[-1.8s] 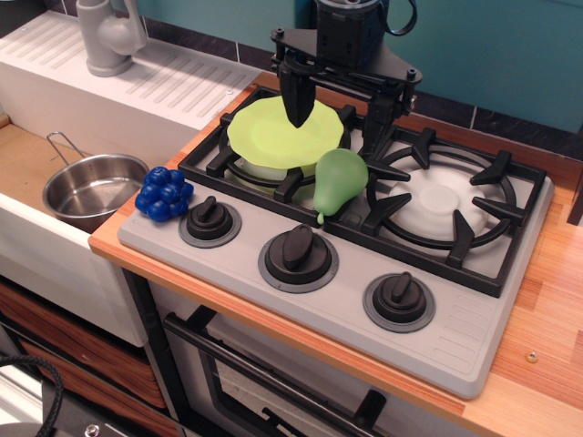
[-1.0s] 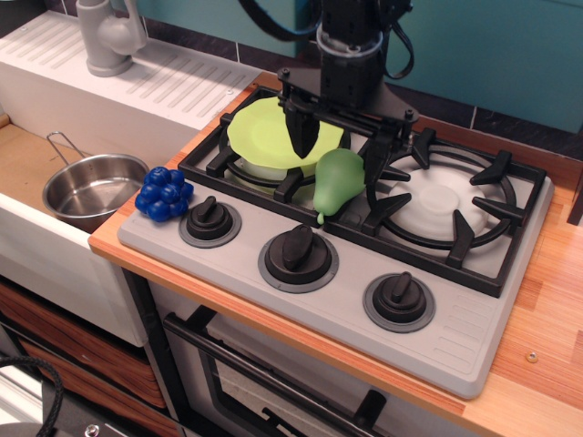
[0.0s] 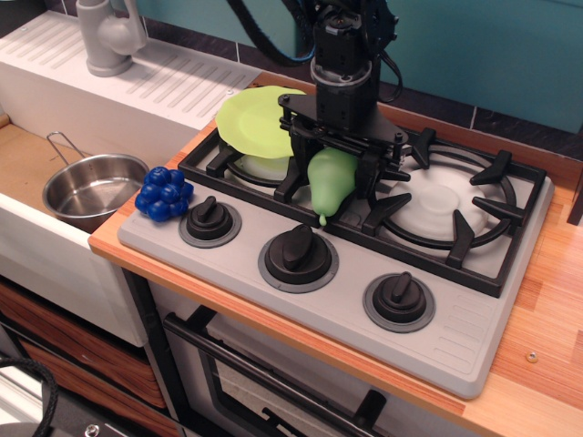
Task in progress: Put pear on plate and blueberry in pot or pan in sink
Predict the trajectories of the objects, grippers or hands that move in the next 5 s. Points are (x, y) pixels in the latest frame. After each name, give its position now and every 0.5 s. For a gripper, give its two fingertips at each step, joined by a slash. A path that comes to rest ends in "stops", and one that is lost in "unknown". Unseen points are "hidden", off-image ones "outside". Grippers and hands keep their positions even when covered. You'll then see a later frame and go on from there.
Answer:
green pear: (332, 178) (333, 165) (336, 134) (326, 94) (291, 79) (263, 69) (269, 85) (289, 105) (290, 122) stops
black robot gripper: (305, 176)/(363, 196) (304, 164)/(365, 184) (309, 136)/(369, 156) (303, 95)/(357, 115) (273, 80)/(320, 100) (245, 67)/(291, 91) (242, 77)/(289, 101) (238, 71)/(287, 96) (211, 66)/(262, 96) (171, 89)/(225, 123) (160, 96)/(214, 132)

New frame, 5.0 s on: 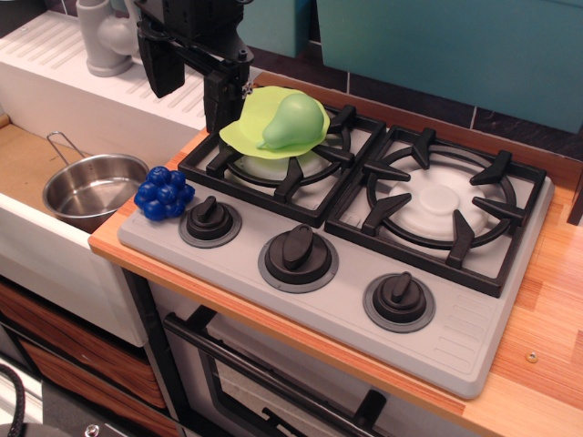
black robot gripper: (160, 96)/(214, 132) (149, 111)/(200, 150) (138, 125)/(185, 167) (129, 138)/(174, 182) (131, 144)/(176, 187) (133, 151)/(177, 192) (135, 157)/(179, 197) (128, 166)/(172, 204) (119, 178)/(160, 214) stops

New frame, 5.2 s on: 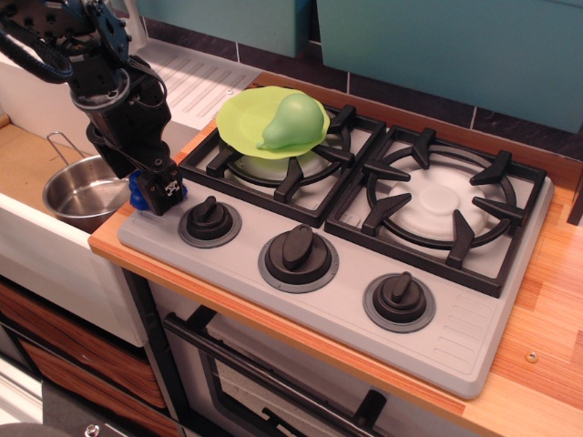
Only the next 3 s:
blue toy berry cluster: (157, 187) (152, 185) (144, 186) (133, 173) (119, 158) (99, 139) (87, 138)
black robot gripper: (121, 178)/(159, 215) (129, 179)/(159, 207) (123, 178)/(146, 201) (114, 166)/(135, 188) (100, 154)/(119, 173) (81, 139)/(97, 156) (67, 139)/(83, 156)

